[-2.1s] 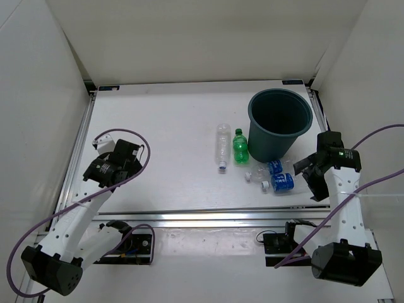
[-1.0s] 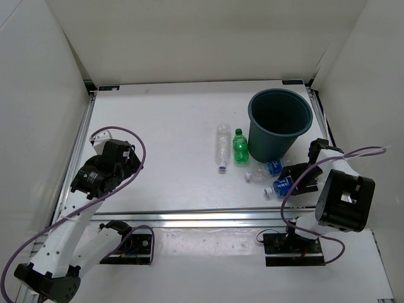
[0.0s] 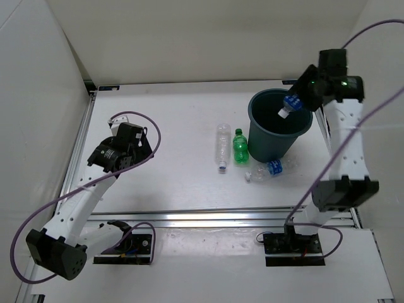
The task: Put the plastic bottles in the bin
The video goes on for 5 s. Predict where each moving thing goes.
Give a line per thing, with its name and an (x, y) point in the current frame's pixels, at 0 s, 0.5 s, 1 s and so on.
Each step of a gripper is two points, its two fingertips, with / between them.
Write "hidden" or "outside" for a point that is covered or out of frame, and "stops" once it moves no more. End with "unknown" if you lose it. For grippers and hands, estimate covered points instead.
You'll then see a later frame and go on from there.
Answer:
short blue-label bottle: (294, 102) (280, 129) (277, 131) stops
long blue-label bottle: (271, 169) (271, 169) (271, 169) (271, 170) (274, 172) (291, 156) (296, 119) (276, 113) (278, 128) stops
robot's left gripper: (125, 161)/(146, 153) (128, 159)/(149, 151) (128, 160)/(150, 152) (129, 161)/(151, 155) (128, 163)/(150, 156) (129, 163)/(151, 156) (132, 160)/(154, 153) (137, 159)/(159, 153) (169, 132)/(187, 123) (200, 140)/(217, 133) (215, 139)/(230, 132)
robot's right gripper: (290, 94)/(302, 104) (320, 114)/(333, 137) (285, 163)/(289, 185) (278, 156)/(283, 176) (274, 166)/(279, 177) (286, 159)/(292, 172) (322, 84)/(332, 97) (289, 83)/(311, 96) (293, 94)/(315, 110) (289, 103)/(311, 117) (289, 111)/(311, 125)

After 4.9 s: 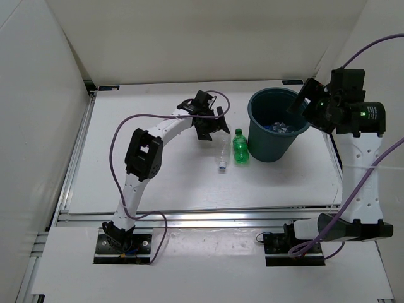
clear unlabelled bottle: (223, 147) (222, 149) (225, 102) (262, 79) (287, 99) (292, 103) stops
green bottle: (240, 147) (240, 147) (240, 147) (240, 147) (240, 147) (240, 147) (240, 147) (240, 147) (239, 147) (225, 137) (212, 124)
robot's left gripper: (212, 139)/(228, 132) (220, 142)/(229, 138) (214, 111)/(223, 106) (257, 64)/(266, 62) (268, 85)/(287, 90) (175, 90)/(199, 91) (161, 121)/(185, 121) (153, 144)/(176, 141) (151, 151)/(175, 148) (146, 156)/(169, 152) (141, 151)/(165, 145)
robot's right gripper: (289, 109)/(312, 123) (288, 112)/(311, 125) (287, 115)/(309, 129) (300, 117)/(320, 135) (304, 128)/(325, 146) (279, 142)/(299, 154) (232, 157)/(255, 153) (224, 160)/(245, 156) (228, 153)/(248, 149) (234, 152)/(247, 149) (207, 134)/(218, 133)

